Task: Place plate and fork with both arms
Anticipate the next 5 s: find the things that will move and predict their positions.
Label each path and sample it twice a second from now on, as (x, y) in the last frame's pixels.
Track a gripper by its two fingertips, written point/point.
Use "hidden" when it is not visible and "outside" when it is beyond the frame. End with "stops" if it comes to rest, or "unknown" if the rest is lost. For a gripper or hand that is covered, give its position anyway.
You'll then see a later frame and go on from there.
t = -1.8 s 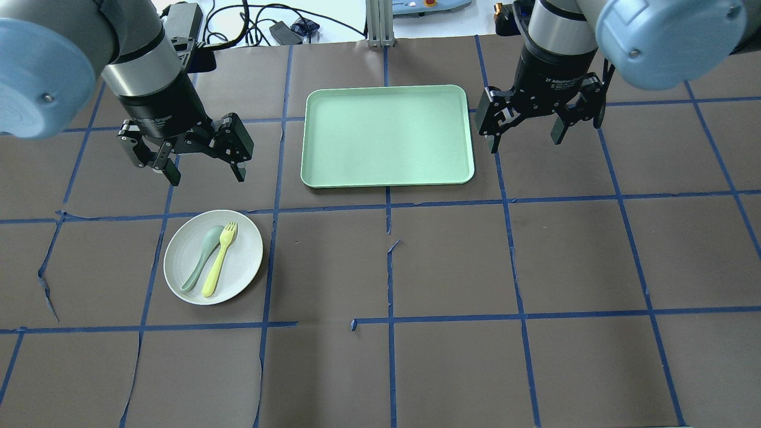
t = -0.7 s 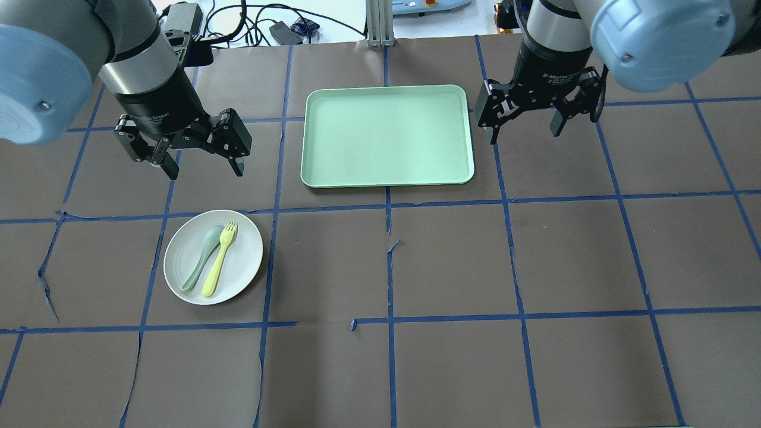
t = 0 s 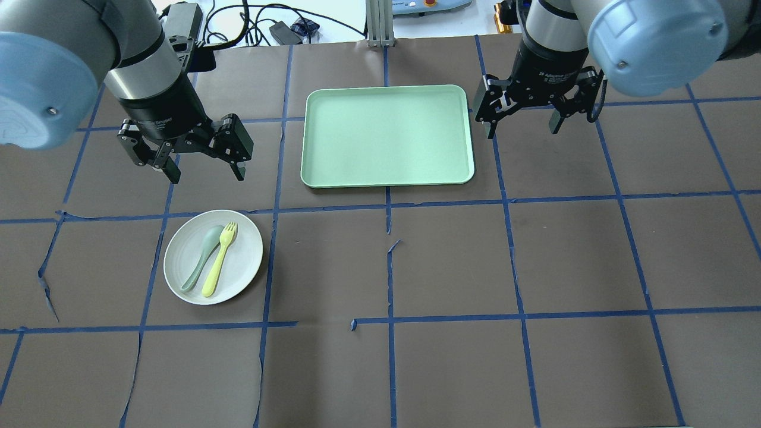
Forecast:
robot's left gripper: (182, 180)/(241, 177) (183, 180)/(242, 177) (185, 183)/(244, 179) (185, 180)/(243, 176) (186, 181)/(244, 178) (188, 183)/(245, 179) (189, 184)/(246, 180) (188, 188)/(245, 185) (149, 184)/(201, 180) (120, 197)/(169, 191) (119, 224)/(165, 216)
robot's right gripper: (492, 134)/(550, 129) (489, 137)/(547, 132) (488, 137)/(545, 132) (488, 137)/(544, 133) (487, 138)/(544, 134) (485, 139)/(542, 135) (484, 139)/(540, 136) (483, 142)/(539, 138) (484, 149)/(539, 144) stops

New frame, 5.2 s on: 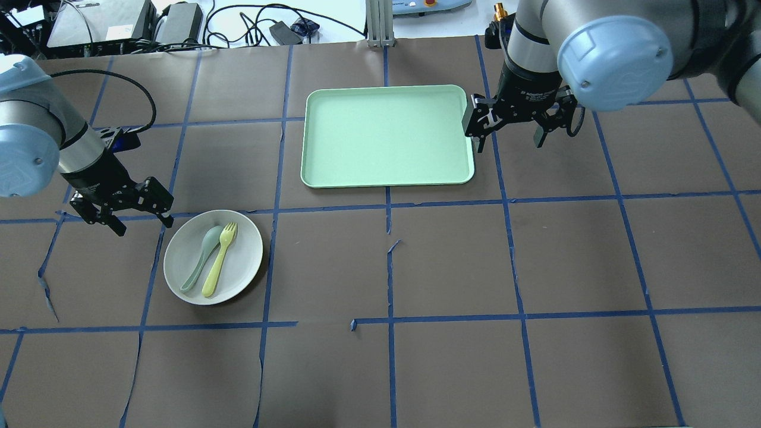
white round plate: (213, 257) (213, 257) (213, 257) (213, 257) (212, 255) (209, 243) (212, 230) (228, 211) (257, 179) (292, 123) (337, 102)
yellow fork: (220, 258) (220, 258) (220, 258) (220, 258) (220, 256) (217, 245) (219, 232) (236, 214) (265, 182) (299, 128) (342, 107)
pale green spoon: (203, 256) (203, 256) (203, 256) (203, 256) (203, 254) (199, 242) (201, 229) (219, 212) (249, 184) (285, 132) (328, 112)
robot's left gripper: (127, 233)/(171, 225) (136, 241)/(175, 237) (150, 253)/(178, 254) (157, 258)/(182, 259) (170, 260)/(174, 260) (167, 243)/(169, 243) (166, 229)/(167, 229) (181, 213)/(183, 213) (209, 191)/(210, 191) (247, 144)/(249, 143) (297, 125)/(298, 124)

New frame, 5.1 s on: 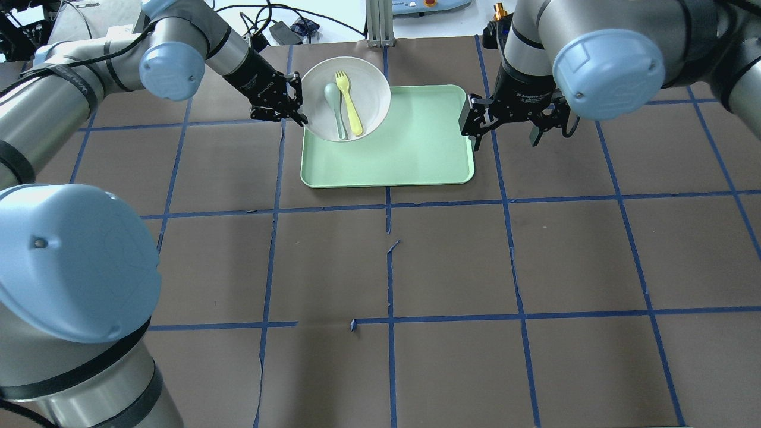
white round plate: (345, 99) (369, 104) (376, 112) (382, 121) stops
yellow fork: (350, 103) (372, 108) (380, 116) (386, 125) (390, 130) stops
pale green spoon: (335, 109) (360, 114) (368, 121) (374, 130) stops
robot's left gripper: (303, 124)/(305, 123) (332, 129)/(333, 127) (344, 139)/(345, 138) (348, 145)/(349, 144) (343, 147)/(352, 140) (274, 137)/(312, 123) (218, 139)/(259, 128) (213, 152)/(255, 142) (216, 161)/(258, 151) stops
robot's right gripper: (478, 146)/(531, 142) (476, 145)/(529, 141) (476, 145)/(529, 141) (477, 144)/(530, 140) (476, 140)/(528, 136) (459, 112)/(507, 109) (423, 98)/(461, 93) (410, 110)/(434, 107) (403, 116)/(420, 114) (394, 125)/(409, 123) (391, 132)/(407, 130)

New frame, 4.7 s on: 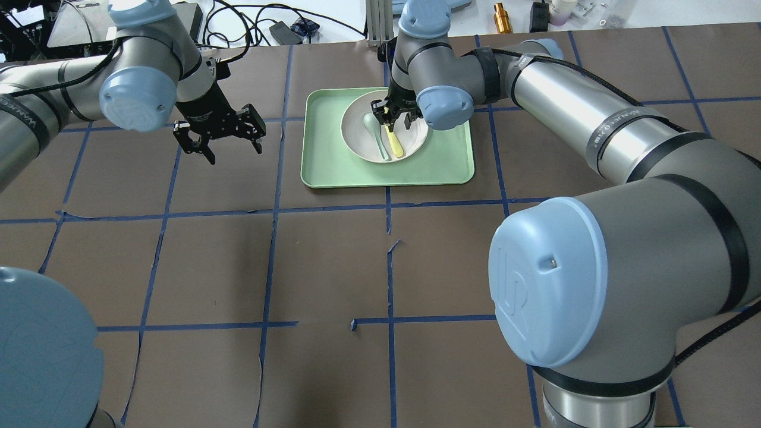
yellow fork: (390, 130) (390, 130) (392, 128) (394, 127) (396, 119) (410, 106) (444, 107) (447, 118) (442, 124) stops
robot's left gripper: (216, 162)/(259, 152) (216, 162)/(258, 152) (218, 160)/(259, 150) (218, 159)/(260, 149) (219, 162)/(260, 151) (218, 160)/(259, 150) (218, 158)/(259, 148) (219, 165)/(260, 154) (213, 150)/(255, 139) (195, 117)/(241, 107) (165, 136)/(218, 130)
robot's right gripper: (393, 127)/(408, 125) (390, 134)/(406, 132) (390, 135)/(407, 133) (395, 135)/(403, 134) (395, 128)/(403, 127) (404, 110)/(412, 109) (444, 115)/(452, 114) (447, 126)/(455, 126) (437, 129)/(453, 130) (449, 124)/(490, 120) (476, 129)/(526, 120)

